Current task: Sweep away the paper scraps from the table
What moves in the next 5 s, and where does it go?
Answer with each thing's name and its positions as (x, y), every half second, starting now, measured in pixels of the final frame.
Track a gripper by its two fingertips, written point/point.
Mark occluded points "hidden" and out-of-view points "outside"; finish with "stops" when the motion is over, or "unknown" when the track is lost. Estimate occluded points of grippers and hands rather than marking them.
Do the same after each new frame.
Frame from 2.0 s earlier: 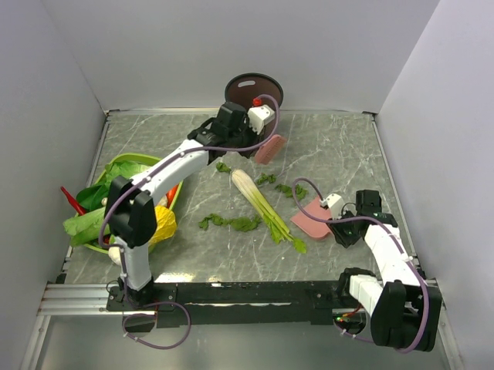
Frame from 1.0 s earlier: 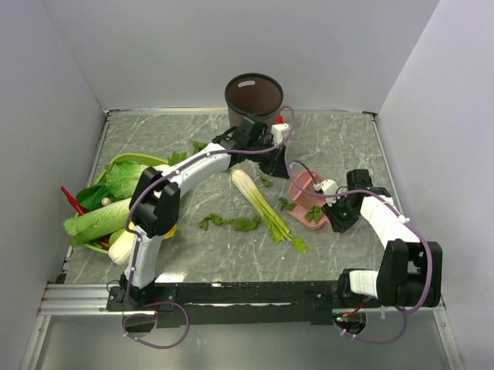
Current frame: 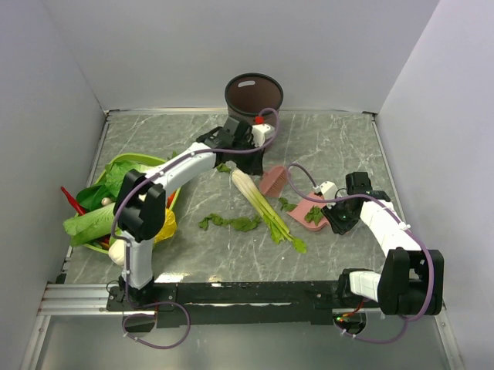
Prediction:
pink hand brush: (271, 179) (301, 186) (291, 174) (257, 171) (234, 176) (229, 192) stops
pink dustpan: (311, 212) (310, 212) (307, 208) (307, 166) (304, 127) (297, 90) (289, 58) (275, 57) (268, 74) (268, 68) (270, 65)
small green paper scrap: (286, 204) (309, 220) (304, 214) (305, 173) (303, 135) (293, 103) (284, 73) hidden hidden (269, 76) (269, 75)
small green paper scrap: (314, 214) (317, 217) (314, 212) (316, 171) (313, 133) (301, 99) (289, 69) (284, 62) (278, 78) (276, 74) (276, 71)
robot's left gripper: (263, 174)/(263, 174) (292, 182)/(293, 182) (278, 163)/(279, 163) (231, 134)/(232, 134) (215, 183)/(215, 184) (213, 187)/(214, 188) stops
robot's right gripper: (334, 231)/(338, 226) (333, 231)/(337, 227) (328, 234)/(332, 230) (329, 201)/(335, 197) (326, 149)/(333, 145) (311, 118)/(317, 114) (299, 83)/(305, 80) (297, 73)/(302, 68) (295, 89)/(296, 82) (296, 80)/(297, 73) (298, 73)/(298, 67)

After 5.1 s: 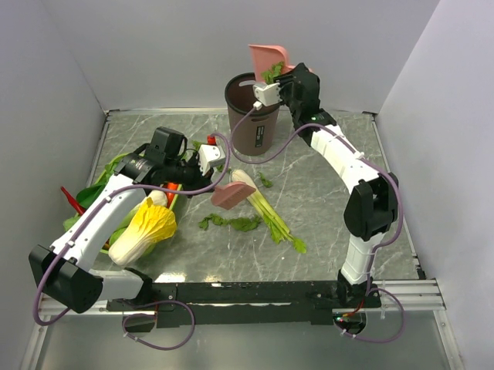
pink hand brush: (229, 193) (232, 192) (234, 191) (239, 184) (242, 174) hidden (211, 165) (220, 167) (209, 177) (258, 165) (275, 175)
pink dustpan: (271, 65) (279, 67) (285, 50) (321, 71) (313, 148) (307, 188) (306, 186) (305, 186) (306, 186) (308, 185) (314, 185)
small green paper scrap: (223, 167) (223, 167) (223, 167) (223, 167) (223, 167) (223, 167) hidden hidden hidden (211, 187) (211, 187)
robot's left gripper: (214, 189)/(214, 189) (216, 187)/(216, 187) (217, 186)/(217, 186) (221, 179)/(222, 180) (230, 164)/(230, 165) (212, 147)/(213, 148) (216, 163)/(216, 163) (227, 163)/(228, 164) (203, 174)/(203, 175) (251, 160)/(251, 161) (276, 168)/(277, 168)
robot's right gripper: (300, 71)/(300, 65) (307, 71)/(307, 65) (311, 74)/(313, 67) (337, 104)/(345, 99) (325, 192)/(331, 189) (327, 214)/(332, 211) (326, 212)/(332, 208) (326, 212)/(332, 208) (326, 212)/(332, 208) (328, 211)/(334, 207) (336, 213)/(342, 209)

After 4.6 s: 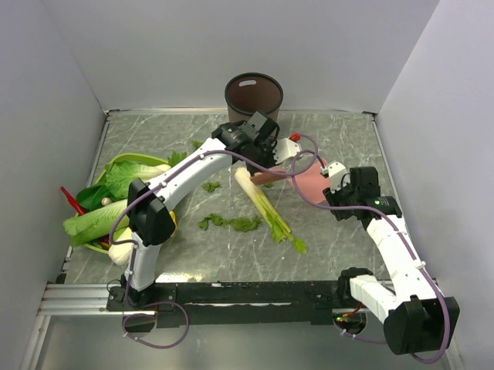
pink hand brush: (267, 175) (278, 174) hidden hidden hidden hidden (232, 170) (211, 173) (198, 182) (199, 197) (215, 207)
pink dustpan: (311, 183) (315, 186) (316, 186) (315, 185) (314, 184) (303, 191) (290, 206) (279, 236) (281, 242) (277, 238) (266, 233)
celery stalk: (267, 209) (270, 207) (272, 204) (275, 201) (276, 198) (275, 198) (273, 199) stops
small green paper scrap: (211, 187) (211, 187) (211, 187) (211, 187) (211, 187) (211, 187) (211, 188) (210, 193) (210, 193) (213, 208) (222, 229)
small green paper scrap: (266, 183) (266, 183) (261, 177) (254, 170) (248, 163) hidden hidden (222, 161) (222, 161) hidden hidden
robot's left gripper: (263, 169)/(263, 170) (277, 170)/(277, 170) (258, 161)/(258, 162) (229, 154)/(229, 155) (241, 146)/(241, 147) (258, 158)/(258, 159) (221, 166)/(221, 166) (203, 172)/(203, 173) (191, 178)/(191, 178) (198, 189)/(198, 189) (219, 203)/(219, 204)
robot's right gripper: (332, 210)/(338, 206) (336, 213)/(342, 210) (335, 215)/(341, 212) (333, 210)/(339, 207) (332, 208)/(338, 205) (334, 208)/(340, 205) (315, 223)/(318, 217) (308, 243)/(308, 236) (316, 250)/(316, 243) (307, 242)/(308, 236) (290, 237)/(292, 231)

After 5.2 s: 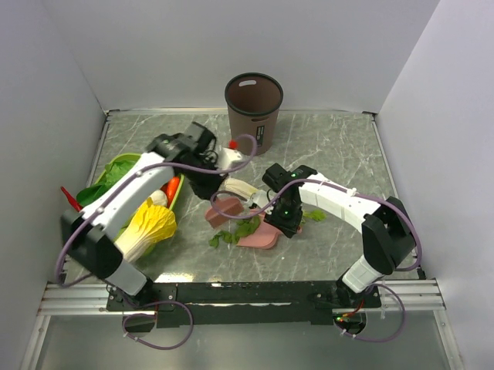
pink hand brush: (222, 210) (211, 217) (207, 236) (223, 222) (206, 239) (207, 236) (208, 233) (220, 227) (238, 219) (231, 211) (209, 198)
pink dustpan: (261, 232) (263, 234) (267, 235) (270, 242) (271, 243) (271, 243) (270, 243) (270, 243) (267, 241) (263, 235) (261, 224)
long green paper scrap: (237, 232) (238, 233) (242, 233) (249, 237) (251, 238) (257, 239) (264, 240) (267, 240) (266, 239) (263, 234) (262, 225)
small green paper scrap: (226, 235) (230, 237) (238, 241) (249, 239) (250, 239) (256, 240) (263, 240) (266, 240) (265, 239) (261, 235) (258, 226)
robot's left gripper: (215, 199)/(215, 200) (194, 212)/(194, 213) (203, 222)/(203, 222) (215, 205)/(216, 206) (199, 226)/(199, 227) (226, 218)/(226, 219) (207, 221)/(207, 222) (211, 213)/(212, 213) (233, 204)/(233, 204) (224, 199)/(225, 200) (204, 188)/(205, 188)
robot's right gripper: (289, 237)/(290, 231) (297, 241)/(298, 234) (295, 238)/(296, 231) (301, 246)/(302, 239) (301, 246)/(302, 240) (301, 246)/(302, 240) (302, 246)/(302, 240) (301, 247)/(302, 240) (299, 246)/(300, 240) (293, 245)/(295, 238) (290, 240)/(292, 233)

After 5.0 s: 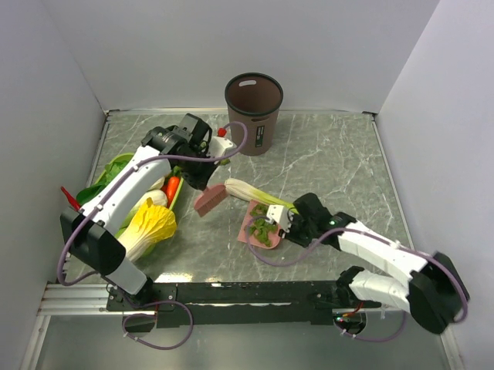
pink hand brush: (209, 198) (207, 199) (207, 200) (207, 209) (208, 216) (208, 220) (208, 220) (212, 210) (217, 184) (199, 160) hidden
pink dustpan: (261, 225) (260, 204) (266, 167) (272, 115) (277, 73) (277, 49) (279, 45) (285, 37) (282, 74) (277, 137) (273, 192)
long green paper scrap: (262, 226) (261, 205) (269, 172) (270, 125) (272, 84) (278, 54) (264, 90) hidden hidden hidden hidden
small green paper scrap: (258, 227) (255, 210) (261, 174) (262, 124) (264, 83) (266, 60) (257, 92) hidden hidden hidden hidden
robot's left gripper: (204, 188)/(205, 188) (203, 188)/(204, 188) (203, 189)/(204, 190) (204, 197)/(204, 198) (203, 203)/(204, 203) (203, 205)/(203, 206) (203, 206)/(203, 206) (202, 204)/(203, 204) (206, 181)/(207, 182) (190, 145)/(190, 146) (175, 129)/(175, 130)
robot's right gripper: (290, 240)/(292, 233) (289, 222)/(291, 215) (294, 192)/(298, 185) (300, 139)/(305, 133) (300, 100)/(305, 94) (304, 74)/(308, 67) (304, 60)/(304, 53) (315, 48)/(316, 41) (311, 104)/(317, 97) (305, 162)/(309, 155) (300, 227)/(302, 220)

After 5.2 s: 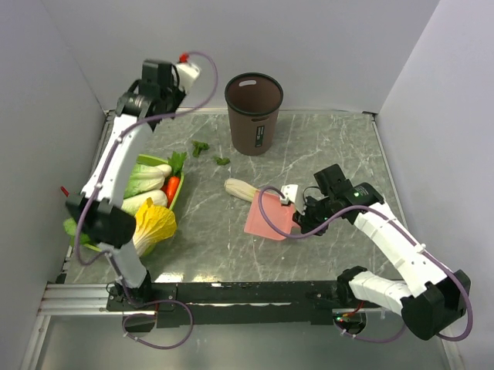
pink hand brush: hidden (188, 117) (198, 124) (206, 130) (214, 136) (209, 134) (203, 131) (200, 130) hidden hidden (194, 200)
small green paper scrap: (222, 161) (222, 161) (223, 162) (223, 162) (223, 163) (219, 165) (215, 167) (213, 168) hidden hidden (204, 210)
small green paper scrap: (200, 147) (200, 147) (201, 159) (203, 172) (204, 183) (204, 187) (204, 191) (204, 193) (204, 193) (202, 204) (199, 218)
robot's left gripper: (170, 104)/(171, 104) (188, 112)/(189, 113) (200, 138)/(200, 138) (186, 154)/(187, 154) (204, 134)/(205, 134) (200, 143)/(201, 142) (184, 161)/(184, 161) (188, 138)/(188, 139) (201, 159)/(201, 160) (196, 181)/(195, 182) (190, 189)/(191, 190)

